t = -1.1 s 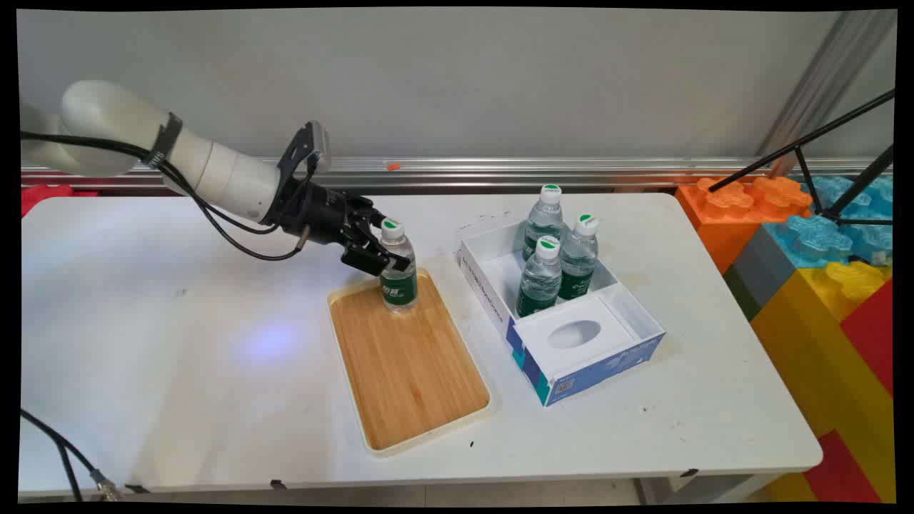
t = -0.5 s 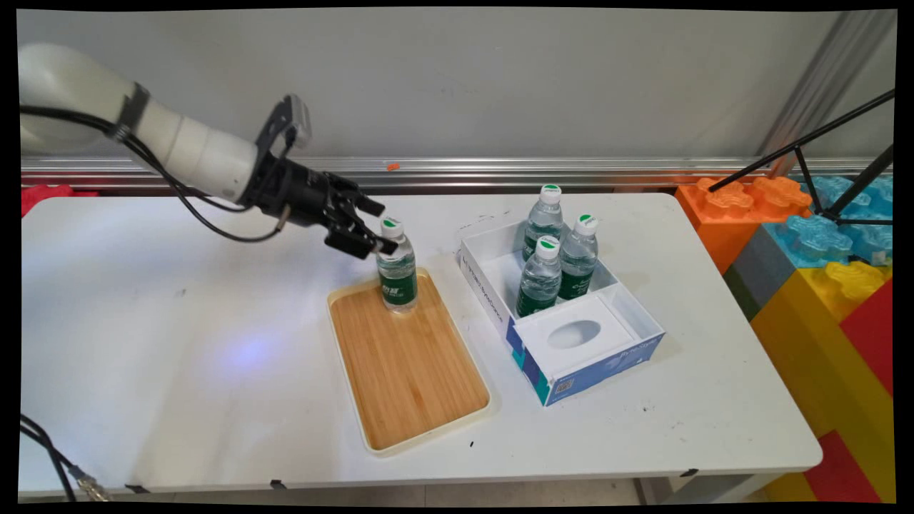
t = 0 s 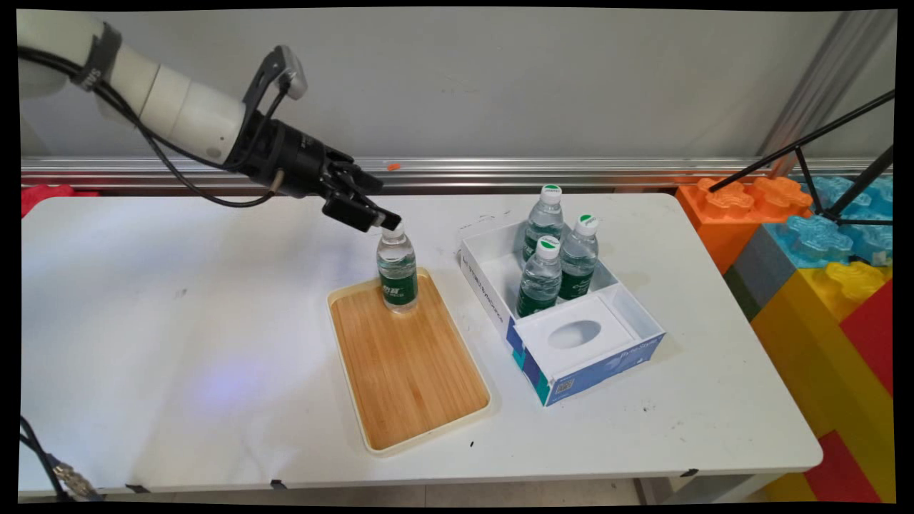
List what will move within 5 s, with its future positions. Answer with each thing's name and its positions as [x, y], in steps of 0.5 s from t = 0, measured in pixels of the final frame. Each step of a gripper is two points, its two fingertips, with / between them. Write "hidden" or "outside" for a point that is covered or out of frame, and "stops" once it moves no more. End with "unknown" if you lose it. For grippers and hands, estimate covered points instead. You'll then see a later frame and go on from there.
water bottle with green label: [538, 283] [538, 283] [538, 283] [538, 283] [538, 283] [538, 283] [538, 283] [538, 283] [538, 267] [537, 250] [537, 233]
black robot gripper: [397, 223]/[381, 186] [440, 229]/[416, 192] [486, 251]/[458, 209] [512, 265]/[484, 223] [530, 276]/[503, 235] [549, 288]/[521, 248] [555, 288]/[529, 253] [559, 287]/[537, 258] [561, 267]/[537, 239] [563, 246]/[538, 219] [564, 224]/[538, 198]

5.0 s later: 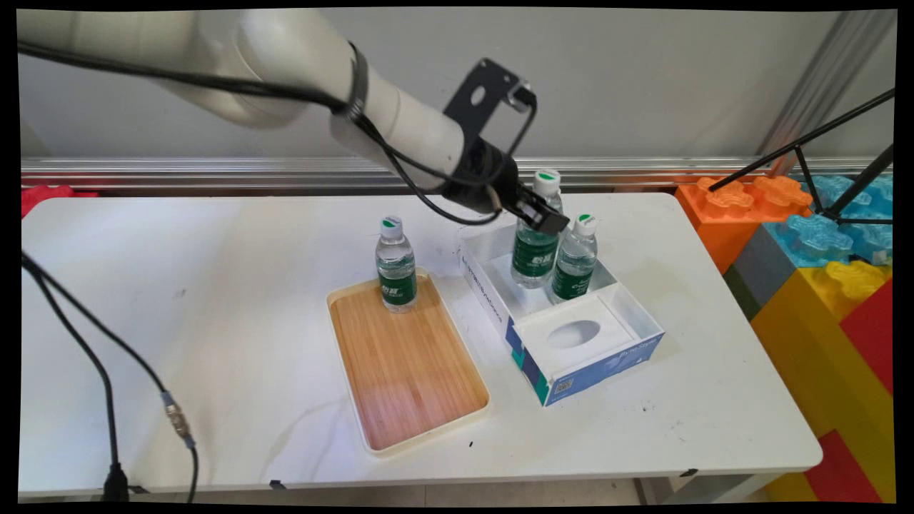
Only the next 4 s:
water bottle with green label: [537, 233] [522, 223] [488, 248] [451, 280] [435, 310] [432, 328] [430, 338] [427, 343] [426, 346]
black robot gripper: [564, 224]/[538, 198] [550, 215]/[523, 188] [516, 240]/[492, 209] [477, 274]/[457, 239] [460, 306]/[442, 269] [455, 326]/[439, 289] [453, 338]/[437, 303] [451, 347]/[433, 303] [450, 353]/[431, 303]

